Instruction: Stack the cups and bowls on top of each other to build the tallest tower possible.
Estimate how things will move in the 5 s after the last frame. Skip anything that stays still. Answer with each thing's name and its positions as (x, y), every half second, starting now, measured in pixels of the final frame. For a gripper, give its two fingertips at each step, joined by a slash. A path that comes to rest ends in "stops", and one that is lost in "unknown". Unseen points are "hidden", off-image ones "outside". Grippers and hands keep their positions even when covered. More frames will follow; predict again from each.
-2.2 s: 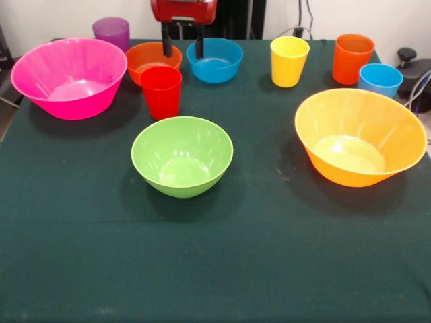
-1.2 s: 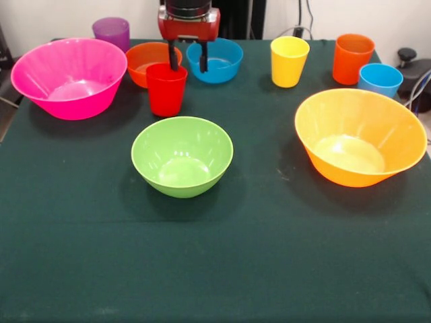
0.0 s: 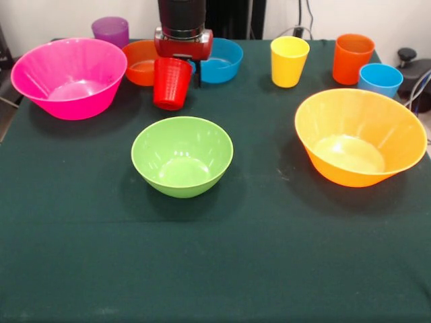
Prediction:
red cup: (172, 83) (170, 85) (169, 85) (168, 85) (168, 85) (168, 85) (168, 85) (168, 86) (167, 86) (165, 87) (160, 87)
gripper: (200, 85)/(180, 84) (198, 87)/(178, 85) (197, 88)/(177, 86) (197, 88)/(176, 86) (197, 88)/(176, 86) (196, 88)/(176, 86) (196, 88)/(176, 86) (196, 88)/(176, 86) (195, 89)/(175, 87) (195, 88)/(175, 86) (184, 85)/(181, 85)

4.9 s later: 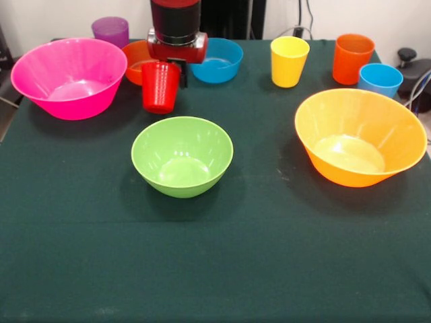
red cup: (160, 87) (159, 88) (158, 88) (161, 85) (164, 79) (168, 75) (171, 74) (164, 80) (159, 90) (165, 103) (180, 118)
gripper: (188, 86)/(181, 85) (182, 84)/(182, 84) (182, 83)/(182, 83) (186, 81)/(186, 81) (188, 72)/(188, 72) (195, 64)/(195, 64) (197, 63)/(197, 63) (189, 72)/(189, 72) (184, 81)/(184, 81) (190, 94)/(190, 94) (205, 109)/(205, 109)

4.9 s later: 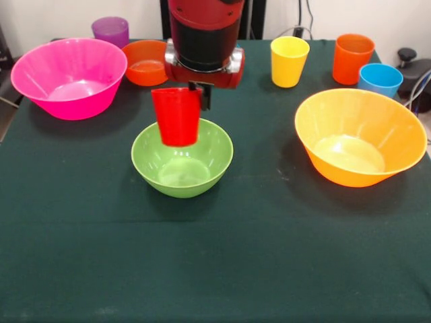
red cup: (177, 116) (190, 123) (191, 124) (197, 133) (201, 140) (198, 149) (189, 153) (182, 141) (184, 125) stops
green bowl: (182, 157) (182, 157) (182, 157) (181, 155) (180, 149) (187, 147) stops
gripper: (202, 107)/(202, 107) (214, 114)/(214, 114) (215, 115)/(215, 115) (220, 123)/(220, 123) (226, 134)/(226, 134) (225, 145)/(225, 145) (214, 146)/(214, 146) (207, 135)/(207, 135) (209, 118)/(209, 118) stops

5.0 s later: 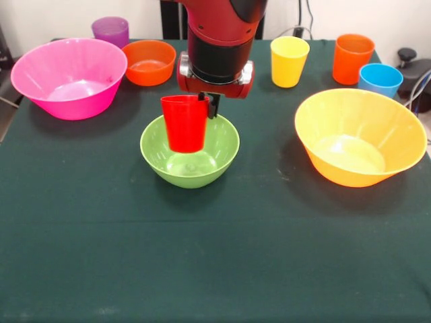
red cup: (185, 123) (185, 123) (186, 124) (187, 130) (188, 133) (189, 132) (190, 131) (190, 131) (191, 132) (194, 142) (195, 145)
gripper: (210, 115)/(210, 115) (210, 115)/(210, 115) (211, 116)/(211, 116) (212, 122)/(212, 122) (213, 125)/(213, 125) (214, 123)/(214, 123) (214, 122)/(214, 122) (215, 122)/(215, 122) (215, 122)/(215, 122) (218, 134)/(218, 134) (219, 137)/(219, 137)

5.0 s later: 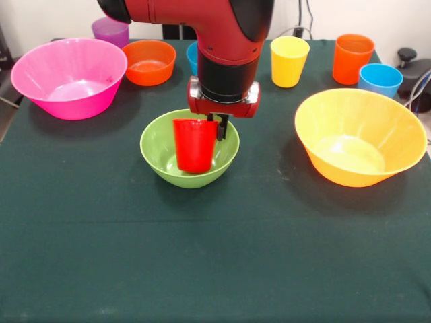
gripper: (219, 137)/(219, 137) (219, 137)/(219, 137) (219, 137)/(219, 137) (219, 137)/(219, 137) (219, 137)/(219, 137) (219, 137)/(219, 137) (219, 137)/(219, 137) (219, 137)/(219, 137) (219, 137)/(219, 137) (230, 138)/(206, 136) (227, 138)/(203, 135)

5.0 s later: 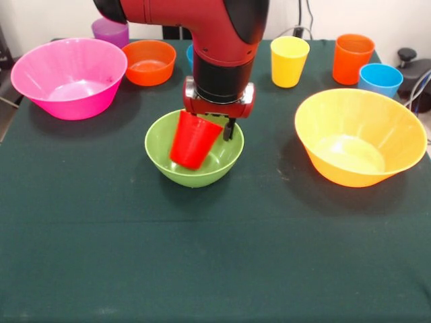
red cup: (194, 140) (188, 138) (186, 137) (192, 140) (204, 147) (194, 138) (203, 148) (202, 147) (202, 148) (198, 144) (199, 145)
gripper: (227, 138)/(203, 135) (224, 119)/(199, 116) (217, 51)/(188, 46) (211, 10)/(179, 4) (216, 11)/(184, 5) (237, 55)/(208, 50) (252, 102)/(227, 98) (247, 111)/(224, 105) (247, 107)/(224, 100) (238, 59)/(215, 51) (241, 21)/(219, 11)

